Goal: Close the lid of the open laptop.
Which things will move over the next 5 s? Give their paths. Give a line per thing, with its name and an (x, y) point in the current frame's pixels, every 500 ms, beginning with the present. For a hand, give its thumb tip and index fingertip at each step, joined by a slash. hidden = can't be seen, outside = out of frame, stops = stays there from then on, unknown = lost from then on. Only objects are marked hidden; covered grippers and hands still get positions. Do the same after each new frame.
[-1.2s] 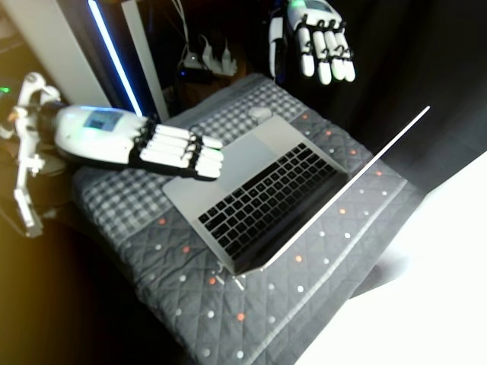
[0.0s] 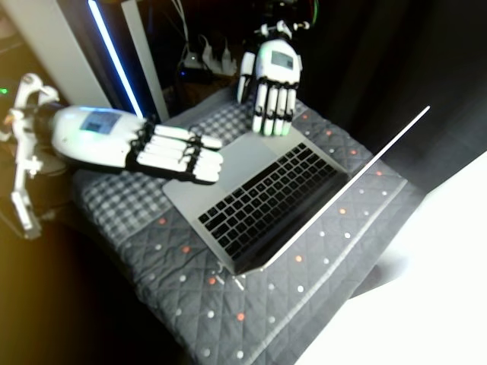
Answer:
silver laptop: (266, 193) (266, 193) (266, 193) (266, 193) (266, 187) (268, 182) (270, 184) (269, 183) (269, 184) (268, 179) (259, 170)
left robot hand: (171, 148)/(221, 144) (193, 134)/(248, 128) (233, 121)/(303, 110) (275, 148)/(360, 147) (274, 154)/(350, 164) (241, 131)/(294, 140) (225, 115)/(277, 120) (246, 120)/(318, 120) (263, 139)/(341, 150) (247, 142)/(309, 169) (218, 122)/(257, 136)
right robot hand: (240, 102)/(256, 132) (240, 104)/(259, 135) (239, 106)/(259, 136) (238, 108)/(257, 137) (238, 109)/(257, 137) (242, 106)/(261, 135) (248, 103)/(268, 133) (249, 103)/(270, 133) (248, 104)/(268, 133) (248, 104)/(269, 133) (255, 94)/(275, 114)

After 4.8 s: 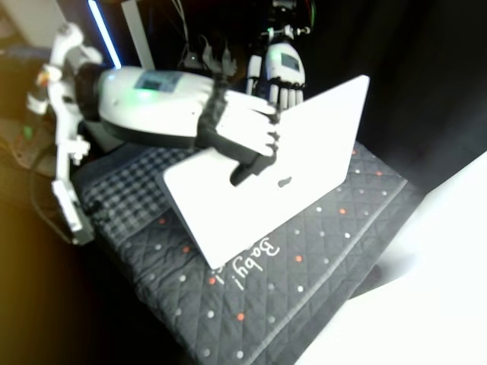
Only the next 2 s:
silver laptop: (265, 173) (250, 167) (250, 181) (250, 187) (250, 187)
left robot hand: (228, 125)/(269, 140) (202, 118)/(240, 129) (191, 143)/(217, 153) (180, 150)/(207, 156) (168, 142)/(211, 141)
right robot hand: (250, 103)/(271, 132) (263, 82)/(280, 87) (290, 62)/(302, 62) (300, 54)/(320, 49) (302, 52)/(341, 34)

